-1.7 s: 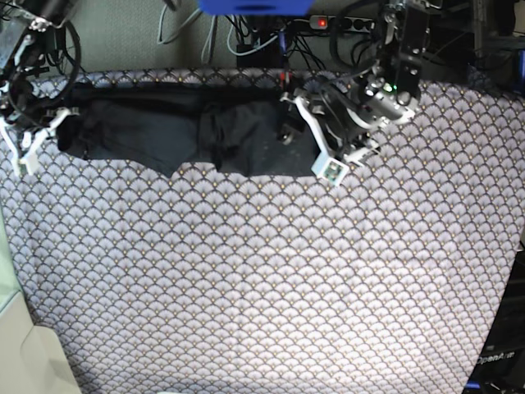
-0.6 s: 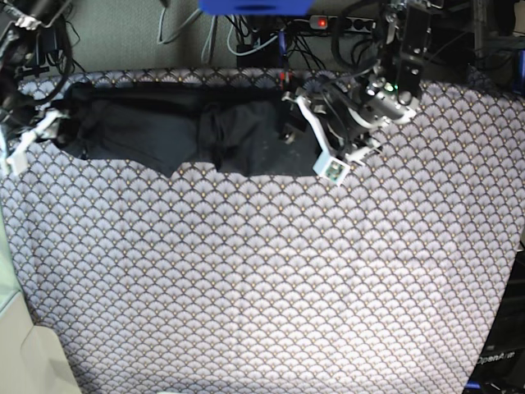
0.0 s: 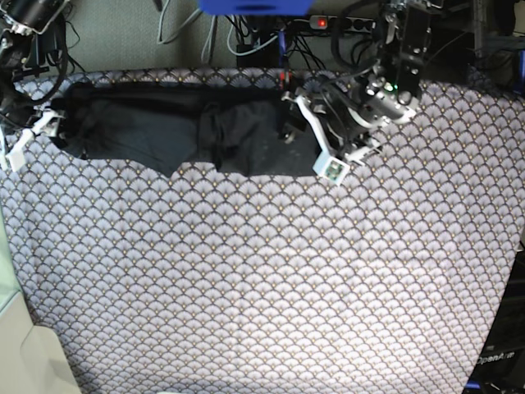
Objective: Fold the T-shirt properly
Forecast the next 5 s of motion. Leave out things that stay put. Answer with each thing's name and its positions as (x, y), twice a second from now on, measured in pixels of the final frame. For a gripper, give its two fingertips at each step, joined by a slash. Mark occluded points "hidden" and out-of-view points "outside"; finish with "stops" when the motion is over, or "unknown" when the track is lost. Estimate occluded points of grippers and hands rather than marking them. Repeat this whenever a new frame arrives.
dark grey T-shirt: (205, 130) (205, 130) (205, 130) (206, 130) (208, 130) (210, 130) (214, 131) (230, 132) (252, 134) (270, 135) (282, 136)
robot's left gripper: (312, 156)/(280, 137) (313, 156)/(281, 137) (313, 156)/(281, 137) (313, 157)/(280, 138) (314, 161)/(281, 142) (313, 161)/(280, 142) (313, 167)/(280, 148) (323, 184)/(288, 165) (396, 190)/(360, 181) (409, 169)/(375, 163) (399, 169)/(365, 163)
robot's right gripper: (73, 132)/(47, 131) (80, 135)/(51, 133) (81, 135)/(56, 130) (84, 136)/(59, 131) (108, 123)/(83, 123) (101, 122)/(95, 122) (102, 134)/(97, 135) (141, 131)/(136, 134) (201, 132)/(196, 135) (242, 156)/(237, 160) (292, 123)/(289, 128)

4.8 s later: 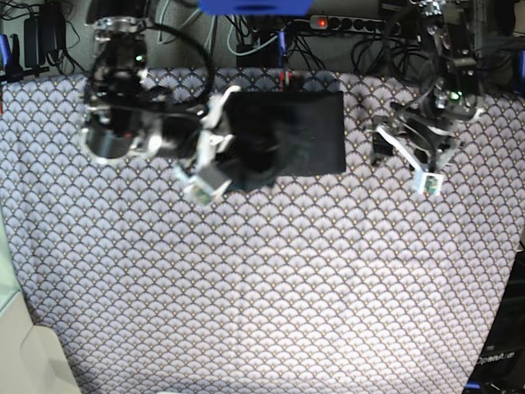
dark grey T-shirt: (281, 136) (282, 135) (283, 134) (285, 134) (287, 133) (295, 131) (301, 132) (301, 132) (296, 138) (282, 150) (261, 171)
robot's left gripper: (404, 169)/(370, 163) (400, 170)/(367, 163) (400, 165)/(366, 158) (400, 164)/(366, 157) (400, 161)/(366, 154) (400, 158)/(367, 151) (439, 137)/(406, 124) (411, 107)/(410, 107) (347, 88)/(347, 88) (337, 114)/(337, 114) (305, 175)/(305, 175)
robot's right gripper: (271, 144)/(267, 149) (298, 131)/(294, 137) (306, 141)/(303, 147) (330, 129)/(327, 134) (325, 138)/(318, 149) (326, 151)/(315, 171) (286, 148)/(279, 158) (226, 187)/(225, 188) (182, 190)/(181, 190) (183, 173)/(182, 174) (185, 172)/(184, 173)

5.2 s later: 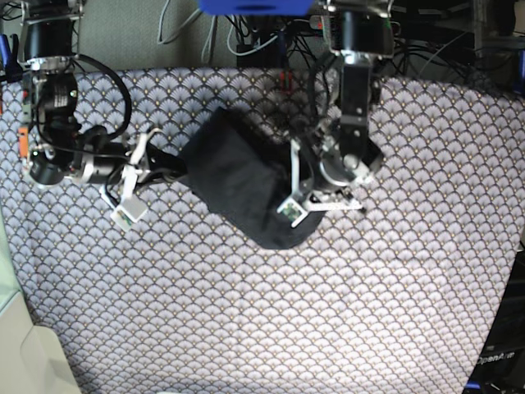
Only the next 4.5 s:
robot's left gripper: (304, 185)/(304, 185) (300, 195)/(300, 195) (292, 208)/(292, 208) (287, 234)/(287, 233) (401, 154)/(401, 154) (383, 61)/(383, 61) (359, 13)/(359, 13) outside (348, 41)/(348, 41) (359, 29)/(359, 29)
robot's right gripper: (184, 173)/(183, 173) (159, 185)/(159, 186) (198, 155)/(197, 155) (202, 140)/(201, 141) (103, 116)/(102, 117) (61, 57)/(60, 58) (106, 10)/(105, 10) outside (146, 8)/(145, 8) (163, 12)/(162, 12)

